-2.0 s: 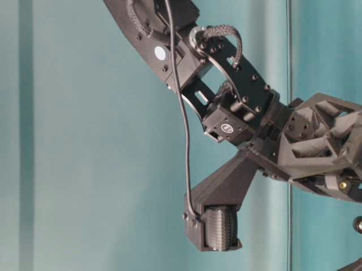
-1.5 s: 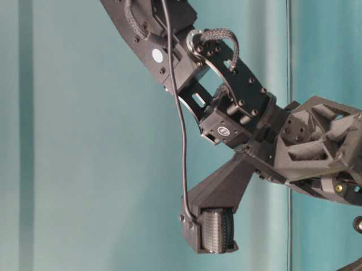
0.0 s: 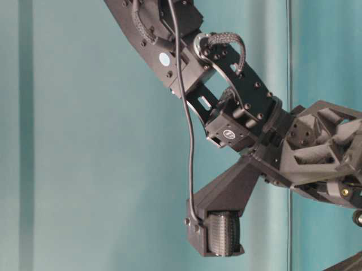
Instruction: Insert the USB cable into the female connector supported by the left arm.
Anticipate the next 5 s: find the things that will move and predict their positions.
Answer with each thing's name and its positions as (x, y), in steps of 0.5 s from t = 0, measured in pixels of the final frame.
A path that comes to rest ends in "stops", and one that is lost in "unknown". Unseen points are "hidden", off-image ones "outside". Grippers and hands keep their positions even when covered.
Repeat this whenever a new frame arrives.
black round connector with silver centre: (359, 218) (359, 215) (359, 214) (359, 213) (359, 208) (359, 206) (359, 206) (359, 205) (358, 201) (357, 196) (356, 195)

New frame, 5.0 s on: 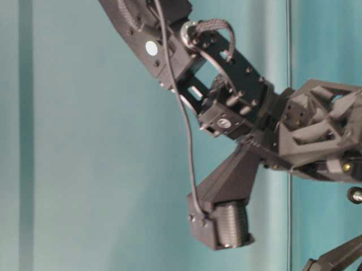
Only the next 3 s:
black round connector with silver centre: (356, 195) (356, 194) hidden (358, 191) (359, 178) (359, 169) (359, 161)

